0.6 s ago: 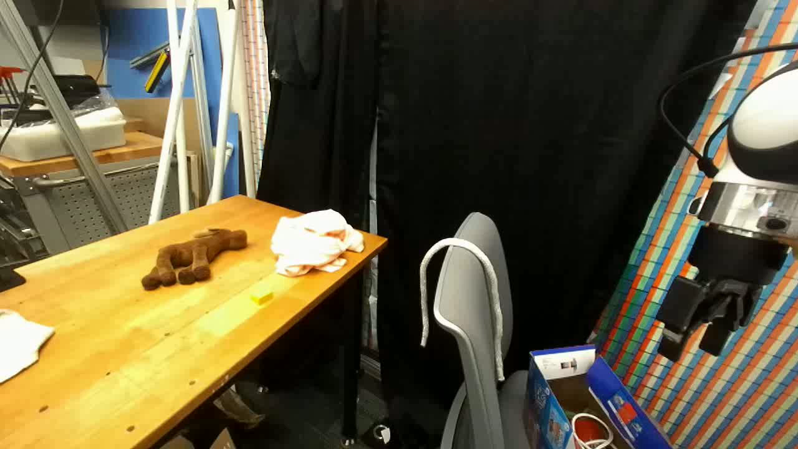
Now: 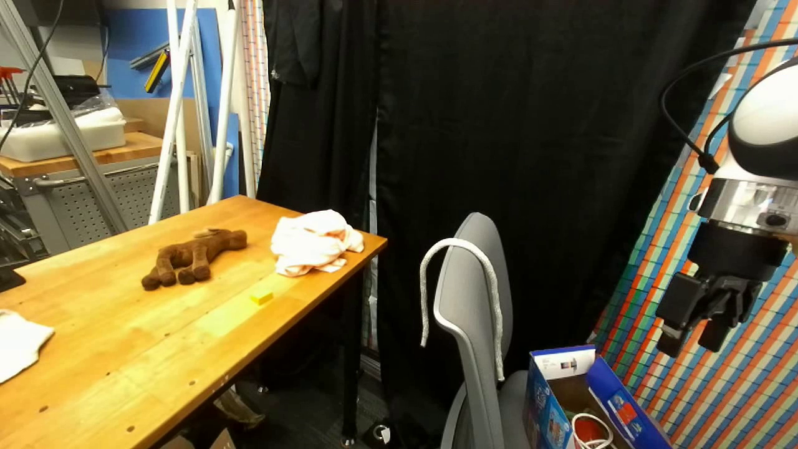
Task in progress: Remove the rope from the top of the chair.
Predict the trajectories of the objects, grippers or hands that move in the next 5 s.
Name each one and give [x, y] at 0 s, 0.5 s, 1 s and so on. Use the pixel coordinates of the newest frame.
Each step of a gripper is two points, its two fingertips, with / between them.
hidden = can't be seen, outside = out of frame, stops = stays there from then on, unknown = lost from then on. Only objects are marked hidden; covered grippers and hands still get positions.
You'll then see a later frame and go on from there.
white rope: [469, 277] [469, 277] [469, 277] [469, 277] [469, 277] [466, 280] [470, 277] [482, 253] [495, 257] [507, 279] [518, 300]
gripper: [707, 348]/[670, 354] [680, 322]/[651, 336] [585, 273]/[571, 293] [517, 235]/[516, 259] [477, 241]/[483, 264] [473, 259]/[481, 275] [484, 265]/[485, 268] [508, 242]/[508, 243] [535, 238]/[535, 239] [569, 318]/[568, 319] [564, 360]/[563, 361]

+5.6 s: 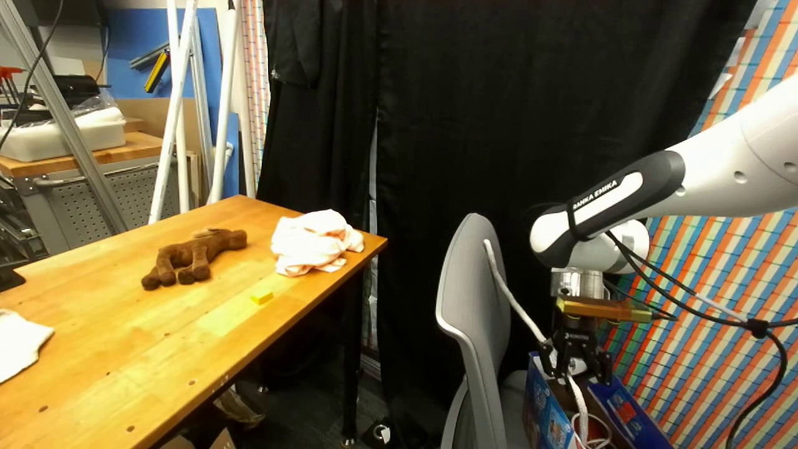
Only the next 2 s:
white rope: [545, 343] [565, 393] [565, 394] [560, 394] [554, 393]
gripper: [572, 399]/[570, 399] [590, 440]/[587, 440] [591, 439]/[585, 438] [591, 439]/[584, 438] [596, 446]/[562, 432]

